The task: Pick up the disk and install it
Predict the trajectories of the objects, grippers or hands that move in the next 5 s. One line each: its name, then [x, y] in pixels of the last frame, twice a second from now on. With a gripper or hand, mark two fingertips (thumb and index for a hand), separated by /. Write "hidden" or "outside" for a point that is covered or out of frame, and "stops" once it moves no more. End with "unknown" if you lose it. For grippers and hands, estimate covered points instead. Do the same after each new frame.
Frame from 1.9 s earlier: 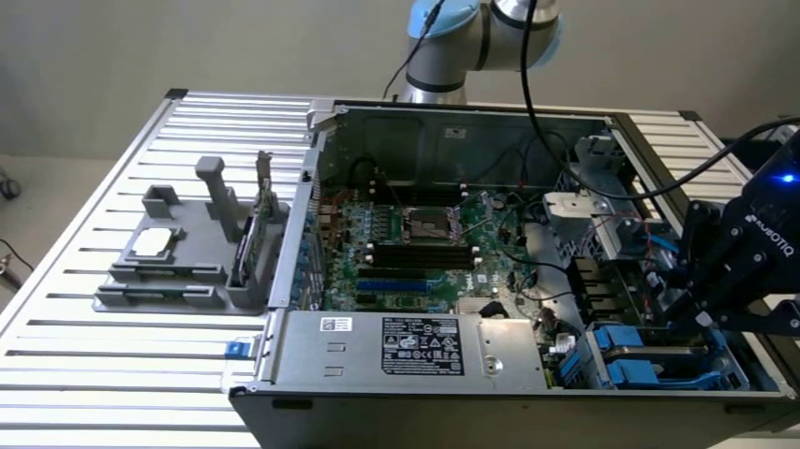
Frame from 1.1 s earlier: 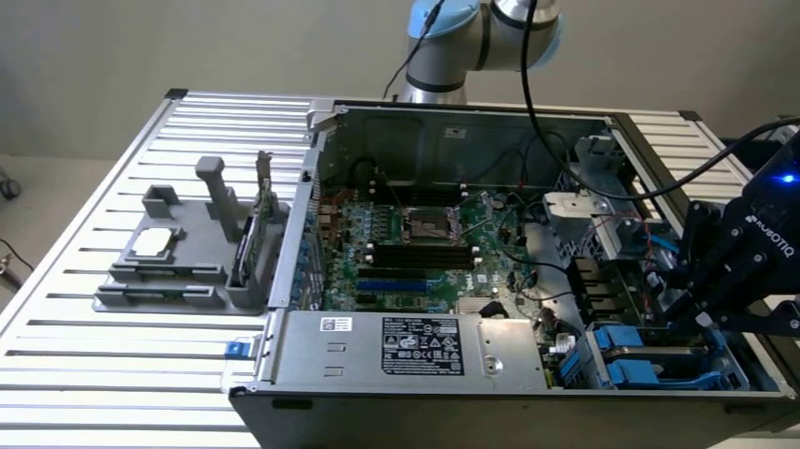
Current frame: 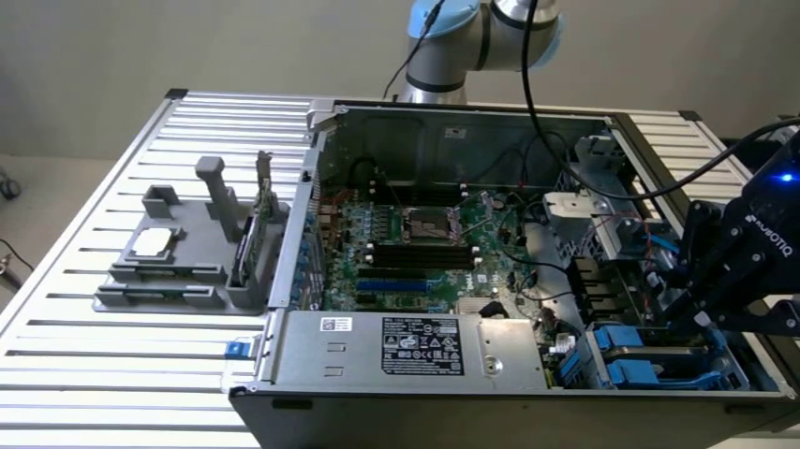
passerby's hand: outside outside outside outside outside outside outside outside [645, 9]/[654, 24] [529, 27]/[535, 42] [375, 51]/[376, 67]

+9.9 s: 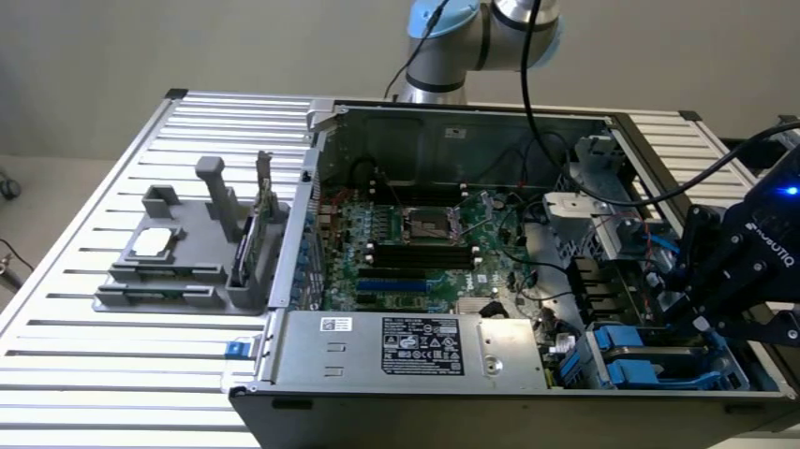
gripper: [669, 334]/[665, 328] [670, 334]/[666, 328] [671, 334]/[668, 328] [672, 336]/[668, 329] [672, 337]/[668, 330] [672, 337]/[668, 329] [678, 342]/[666, 321] [680, 338]/[668, 317] [674, 338]/[662, 317] [662, 338]/[651, 316] [653, 338]/[642, 316]

